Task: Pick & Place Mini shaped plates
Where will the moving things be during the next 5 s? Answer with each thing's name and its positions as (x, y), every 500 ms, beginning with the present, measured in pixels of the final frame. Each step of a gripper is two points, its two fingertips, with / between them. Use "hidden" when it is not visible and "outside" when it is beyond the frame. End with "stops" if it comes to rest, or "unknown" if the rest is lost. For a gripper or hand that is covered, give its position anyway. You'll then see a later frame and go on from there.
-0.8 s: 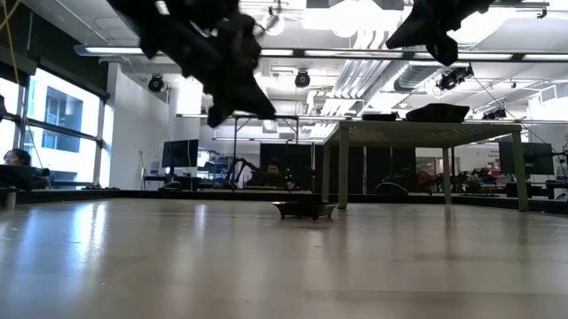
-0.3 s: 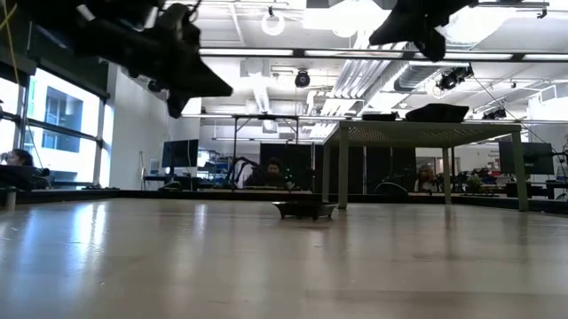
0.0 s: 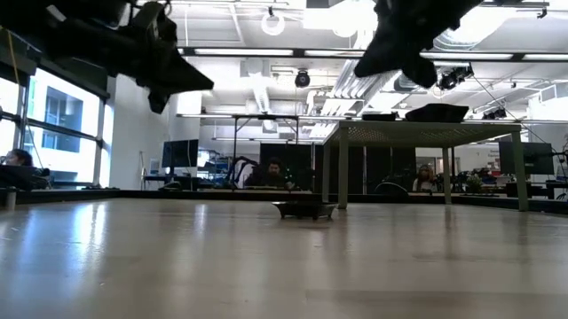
small dark shaped plate: (304, 210) (304, 210) (304, 210) (306, 173) (308, 136) (344, 106) (374, 96) (379, 109) (380, 116) stops
robot's left gripper: (214, 88)/(214, 88) (190, 92)/(190, 92) (190, 92)/(190, 92) (188, 96)/(188, 96) (188, 94)/(188, 94) (188, 94)/(188, 94) (188, 94)/(188, 94) (188, 94)/(188, 94) (188, 94)/(188, 94) (190, 95)/(190, 95) (182, 71)/(182, 71)
robot's right gripper: (357, 72)/(358, 74) (344, 158)/(348, 163) (321, 194)/(325, 198) (326, 204)/(326, 204) (323, 146)/(323, 147) (360, 62)/(360, 62) (382, 93)/(382, 93) (383, 102)/(383, 103) (382, 91)/(382, 95) (329, 15)/(329, 15) (335, 21)/(335, 22)

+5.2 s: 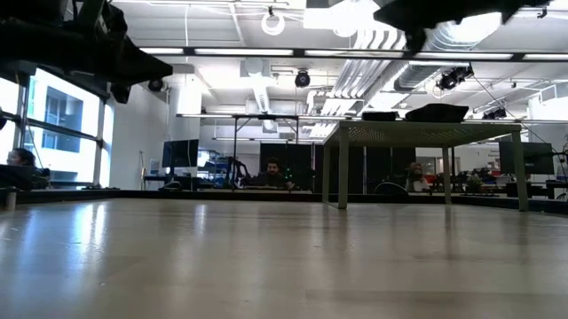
robot's left gripper: (174, 72)/(174, 72) (159, 91)/(159, 91) (158, 96)/(158, 96) (157, 98)/(157, 98) (157, 105)/(157, 105) stops
robot's right gripper: (368, 17)/(368, 17) (416, 13)/(416, 14) (438, 19)/(438, 19) (455, 25)/(455, 25) (436, 60)/(436, 60) (431, 89)/(431, 89) (431, 94)/(431, 95) stops

